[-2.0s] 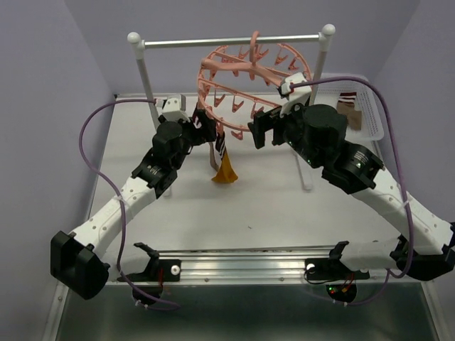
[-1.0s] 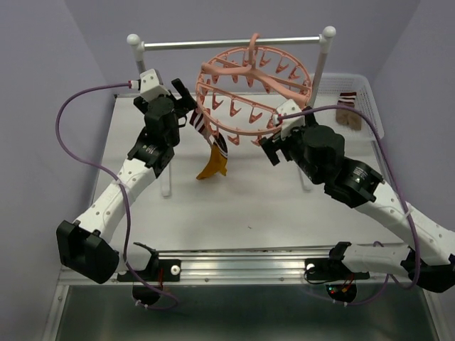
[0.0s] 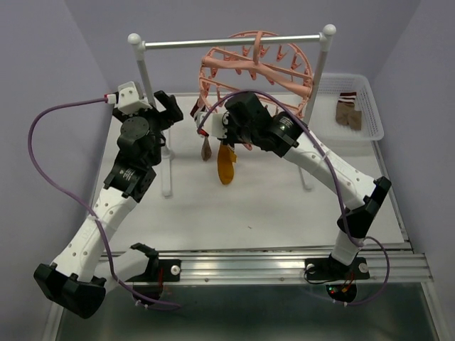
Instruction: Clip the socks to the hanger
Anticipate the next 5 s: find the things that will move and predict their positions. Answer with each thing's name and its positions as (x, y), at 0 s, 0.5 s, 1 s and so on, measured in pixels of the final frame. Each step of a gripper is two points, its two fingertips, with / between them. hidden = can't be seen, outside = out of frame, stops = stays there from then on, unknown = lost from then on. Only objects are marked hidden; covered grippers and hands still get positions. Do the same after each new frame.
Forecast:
pink round clip hanger: (256, 85) (255, 90) (254, 91) (253, 89) (252, 88) (249, 88) (244, 85) (241, 85) (248, 85) stops
yellow sock with striped cuff: (225, 153) (214, 140) (203, 122) (204, 124) (203, 121) (205, 120) (200, 106) (200, 105) (206, 106) (199, 114) (199, 120)
brown sock with striped cuff: (203, 132) (210, 116) (211, 110) (212, 109) (212, 108) (214, 113) (221, 91) (217, 89) (230, 85) (222, 90) (224, 91)
robot's left gripper: (146, 105)/(173, 96) (151, 112)/(177, 103) (155, 127)/(180, 120) (179, 130)/(203, 136) (191, 119)/(210, 126) (190, 116)/(197, 118) (184, 100)/(191, 100) (181, 95)/(189, 94) (169, 105)/(194, 103) (166, 119)/(190, 117) (173, 119)/(196, 121)
robot's right gripper: (236, 130)/(236, 125) (217, 120)/(220, 116) (200, 107)/(204, 104) (197, 103)/(201, 101) (196, 102)/(200, 100) (188, 110)/(212, 97) (222, 124)/(244, 100) (237, 138)/(256, 111) (233, 135)/(246, 117) (234, 131)/(250, 114) (236, 132)/(257, 112)

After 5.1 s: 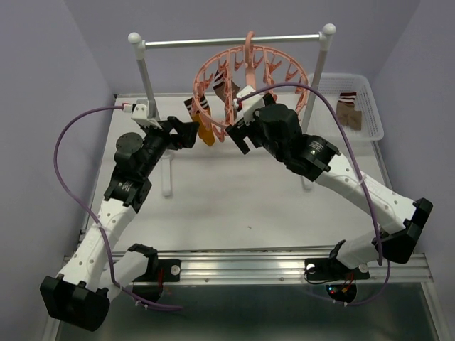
yellow sock with striped cuff: (200, 121) (204, 116) (208, 110) (213, 111) (201, 116) (211, 112) (205, 114) (209, 114) (204, 113) (206, 112) (210, 99)
brown sock with striped cuff: (226, 91) (230, 92) (233, 93) (235, 97) (230, 91) (229, 91) (231, 95) (230, 96) (230, 96) (230, 95) (237, 85)
robot's left gripper: (176, 120)/(198, 122) (188, 121)/(208, 123) (189, 118)/(209, 117) (186, 114)/(206, 112) (187, 113)/(207, 112) (187, 113)/(208, 111) (184, 112)/(205, 110) (177, 112)/(199, 109) (174, 112)/(198, 109) (177, 113)/(200, 114) (191, 134)/(212, 144)
robot's right gripper: (238, 132)/(261, 112) (244, 135)/(269, 116) (245, 129)/(273, 117) (241, 123)/(269, 116) (243, 121)/(271, 115) (253, 132)/(282, 123) (276, 138)/(306, 131) (272, 138)/(296, 113) (264, 138)/(273, 112) (272, 134)/(276, 121) (259, 133)/(261, 123)

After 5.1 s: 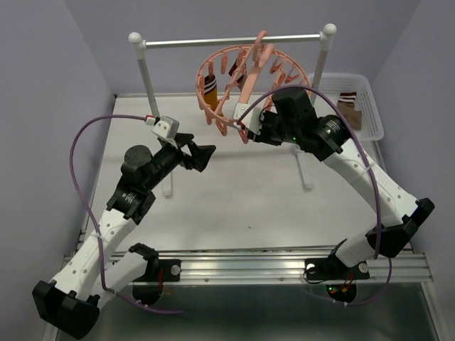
brown sock with striped cuff: (238, 83) (242, 85) (243, 88) (245, 89) (245, 89) (245, 89) (245, 89) (246, 89) (247, 90) stops
robot's left gripper: (194, 135)/(215, 146) (208, 130)/(228, 140) (213, 120)/(232, 128) (215, 118)/(231, 125) (217, 118)/(231, 125) (220, 119)/(230, 123) (221, 119)/(231, 123) (221, 118)/(231, 122) (223, 118)/(229, 120) stops
robot's right gripper: (258, 134)/(260, 124) (255, 135)/(257, 126) (254, 135)/(256, 125) (254, 135)/(256, 125) (254, 135)/(256, 124) (254, 135)/(256, 125) (254, 136)/(256, 125) (253, 136)/(256, 125) (253, 136)/(256, 125) (257, 147)/(267, 117) (306, 129)/(338, 111)

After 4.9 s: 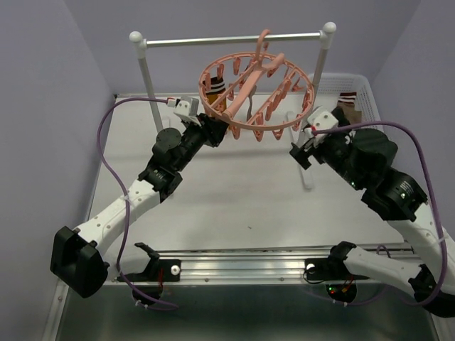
brown sock with striped cuff: (348, 112) hidden hidden (348, 112) (348, 112) (347, 112) (344, 113) (339, 118) (338, 127) (344, 128) (345, 129)
robot's right gripper: (292, 139)/(318, 115) (313, 116)/(347, 112) (339, 101)/(372, 106) (340, 102)/(365, 108) (330, 105)/(347, 109) (338, 119)/(344, 121) (344, 115)/(344, 115) (348, 108)/(348, 108) (360, 128)/(362, 128) (336, 128)/(356, 119) (325, 122)/(340, 110)

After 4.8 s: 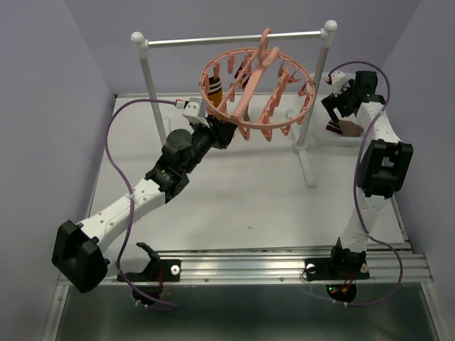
brown sock with striped cuff: (243, 92) (241, 90) (241, 90) (241, 90) (241, 90) (240, 88) (237, 85) stops
brown sock with striped cuff: (345, 129) (345, 129) (345, 129) (345, 127) (345, 125) (343, 120) (338, 130) (339, 130) (339, 130) (340, 129) (340, 119)
robot's right gripper: (329, 116)/(346, 104) (323, 123)/(337, 112) (325, 122)/(339, 112) (329, 124)/(337, 119) (331, 116)/(331, 116) (356, 97)/(356, 97) (340, 117)/(349, 118) (337, 114)/(350, 114) (335, 129)/(348, 128) (342, 128)/(342, 128) (353, 96)/(353, 96)

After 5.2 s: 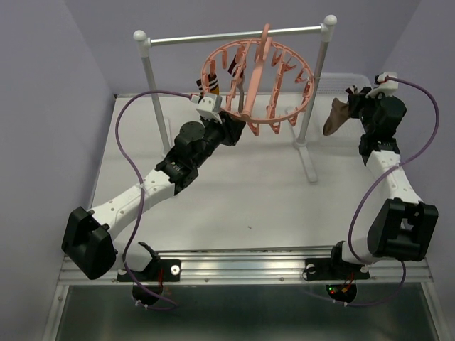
yellow sock with striped cuff: (209, 94) (209, 94) (208, 96) (206, 98) (206, 99) (206, 99) (206, 99) (206, 106) (211, 106) (215, 105) (220, 105)
brown sock with striped cuff: (237, 82) (236, 82) (235, 82) (232, 83) (231, 83) (231, 83) (231, 83) (228, 90) (230, 93) (235, 93) (240, 92)
brown sock with striped cuff: (339, 113) (323, 142) (301, 163) (273, 172) (252, 175) (251, 168) (250, 161) (251, 165) (248, 149) (243, 149) (238, 153)
robot's left gripper: (238, 119)/(244, 121) (240, 118)/(246, 120) (245, 119)/(250, 120) (248, 120)/(254, 121) (251, 121)/(256, 122) (251, 121)/(256, 121) (250, 120)/(256, 121) (244, 118)/(263, 121) (240, 115)/(261, 118) (222, 122)/(244, 126) (183, 136)/(208, 130)
robot's right gripper: (350, 94)/(350, 94) (334, 110)/(334, 110) (304, 152)/(304, 152) (268, 158)/(268, 158) (253, 149)/(253, 149) (252, 141)/(252, 141) (250, 138)/(250, 138) (248, 139)/(252, 135) (248, 144)/(263, 134) (280, 149)/(304, 148) (311, 152)/(337, 159)

